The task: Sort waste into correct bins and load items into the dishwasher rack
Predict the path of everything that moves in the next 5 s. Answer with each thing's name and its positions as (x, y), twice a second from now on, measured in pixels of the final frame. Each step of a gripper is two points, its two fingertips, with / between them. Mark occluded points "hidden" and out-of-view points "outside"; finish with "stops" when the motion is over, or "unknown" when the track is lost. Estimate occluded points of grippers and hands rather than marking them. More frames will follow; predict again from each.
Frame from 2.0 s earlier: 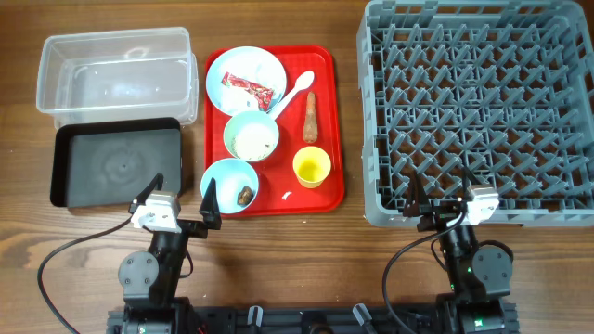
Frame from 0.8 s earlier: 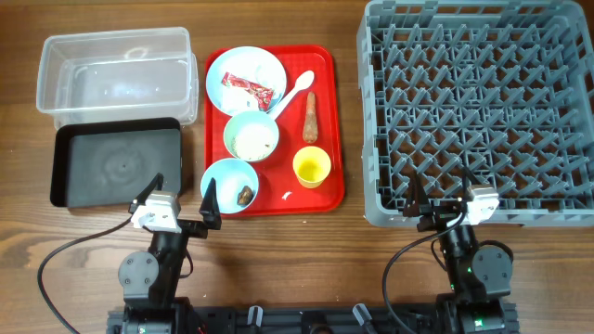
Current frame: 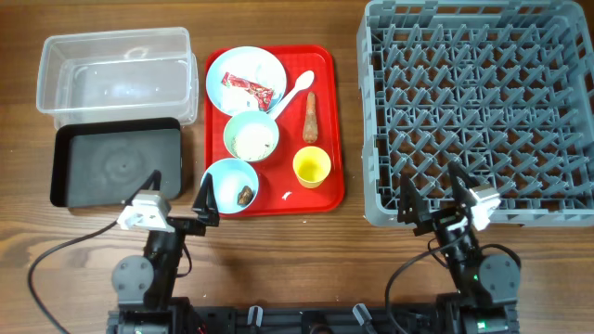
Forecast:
red wrapper: (248, 90) (248, 90) (248, 90) (248, 90) (248, 90) (248, 90) hidden hidden hidden hidden (122, 88)
crumpled white tissue: (238, 98) (238, 98) (238, 98) (238, 98) hidden hidden hidden (247, 94) hidden hidden (134, 90)
twisted white tissue: (258, 74) (258, 74) (258, 74) (258, 74) hidden hidden hidden hidden hidden hidden (164, 69)
robot's left gripper: (158, 170)/(207, 174) (147, 113)/(200, 114) (194, 23)/(245, 20) (234, 61)/(274, 51) (247, 89)/(283, 75) (242, 94)/(278, 77) (253, 91)/(264, 85) (258, 85)/(258, 85) (184, 9)/(185, 8) (131, 47)/(138, 45) (112, 64)/(156, 51)
robot's right gripper: (404, 174)/(449, 162) (407, 137)/(457, 124) (393, 117)/(440, 107) (380, 129)/(422, 125) (378, 135)/(418, 133) stops

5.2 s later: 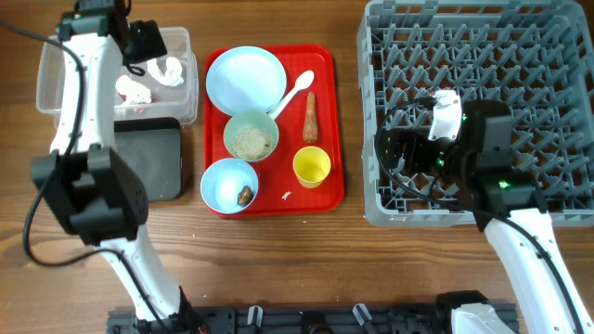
green bowl: (251, 136) (251, 136) (251, 136) (251, 136) (251, 136) (250, 136) (248, 126) (191, 133) (130, 145) (118, 141) (116, 131)
white rice: (251, 143) (251, 143) (251, 143) (251, 143) (251, 143) (251, 142) (249, 133) (191, 139) (128, 152) (115, 165) (118, 171)
robot's left gripper: (111, 60)/(157, 47) (176, 85)/(224, 78) (260, 108)/(298, 107) (268, 133)/(296, 133) (273, 140)/(288, 140) (278, 138)/(278, 138) (283, 121)/(283, 121) (214, 124)/(214, 124) (135, 124)/(135, 124) (118, 123)/(118, 123) (97, 111)/(96, 111)

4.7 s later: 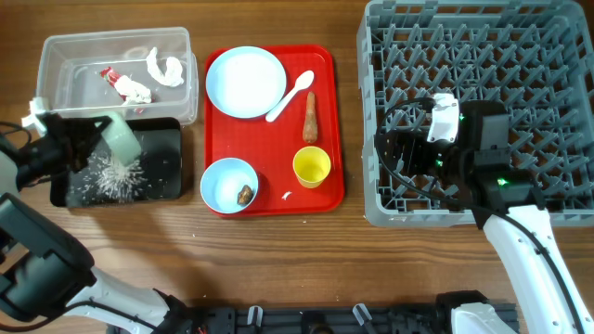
green bowl: (120, 137) (113, 126) (110, 122) (114, 133) (118, 132) (184, 104) (236, 122) hidden hidden (244, 136) (247, 137)
robot's left gripper: (109, 119)/(109, 119) (93, 107)/(93, 107) (92, 106)/(92, 106) (99, 115)/(99, 115) (103, 111)/(103, 111) (195, 86)/(195, 86) (265, 124)/(265, 124) (255, 133)/(275, 137) (245, 149)/(272, 148) (258, 182)/(279, 182) (260, 189)/(266, 189)

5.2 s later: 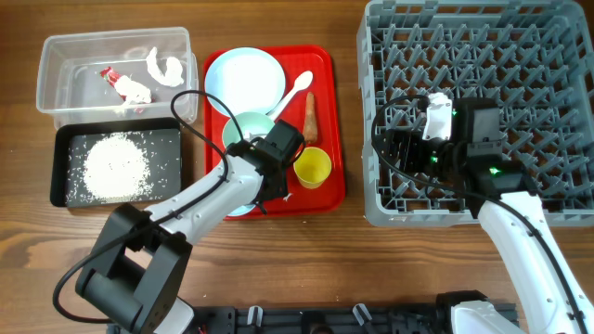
blue bowl: (233, 188) (223, 180) (178, 153) (137, 143) (135, 136) (142, 129) (162, 133) (214, 169) (241, 193) stops
brown food scrap: hidden (248, 197) hidden (133, 156) (146, 173) (145, 178) (144, 186) stops
robot's left gripper: (262, 189)/(262, 189) (265, 167)/(265, 167) (191, 134)/(191, 134) (134, 128)/(134, 128) (117, 118)/(117, 118) (118, 119)/(118, 119) (166, 113)/(166, 113) (236, 165)/(237, 165) (261, 191)/(271, 191) (260, 161)/(291, 159) (277, 149)/(307, 151)

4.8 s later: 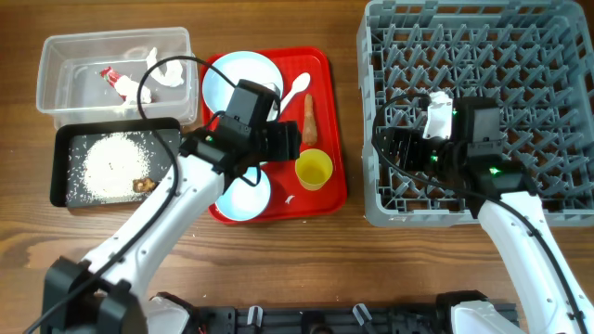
yellow cup: (314, 169) (314, 169) (298, 135) (282, 101) (287, 110) (292, 114) (294, 115) (304, 109) (355, 103) (420, 104) (419, 152)
robot's left gripper: (268, 140)/(300, 139) (298, 161)/(302, 162) (288, 138)/(288, 138) (268, 105)/(268, 105) (274, 113)/(274, 113) (286, 120)/(286, 120) (286, 119)/(286, 119) (286, 120)/(286, 119) (286, 117)/(286, 115) (270, 120)/(277, 113) (234, 137)/(248, 131)
robot's right gripper: (374, 139)/(412, 141) (374, 139)/(412, 141) (364, 125)/(399, 122) (331, 114)/(354, 91) (292, 127)/(309, 91) (286, 127)/(297, 98) (286, 135)/(297, 106) (291, 129)/(300, 105) (357, 106)/(369, 95) (410, 112)/(437, 113) (413, 159)/(444, 160)

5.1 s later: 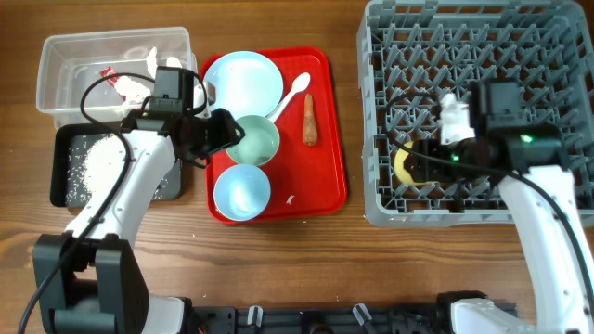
green bowl: (251, 141) (251, 141) (251, 141) (251, 141) (251, 141) (251, 141) (255, 137) (309, 93) hidden hidden (447, 26)
yellow cup: (416, 164) (411, 183) (399, 191) stops
robot's left gripper: (227, 140)/(243, 133) (216, 143)/(235, 135) (215, 143)/(235, 135) (214, 143)/(235, 135) (197, 145)/(219, 134) (168, 140)/(199, 121) stops
robot's right gripper: (406, 166)/(437, 166) (400, 181)/(430, 183) (391, 177)/(428, 179) (391, 132)/(425, 135) (294, 99)/(322, 96) (275, 136)/(294, 138) (281, 139)/(281, 139) (328, 98)/(328, 98) (443, 104)/(444, 104) (486, 59)/(486, 59) (469, 17)/(469, 17)

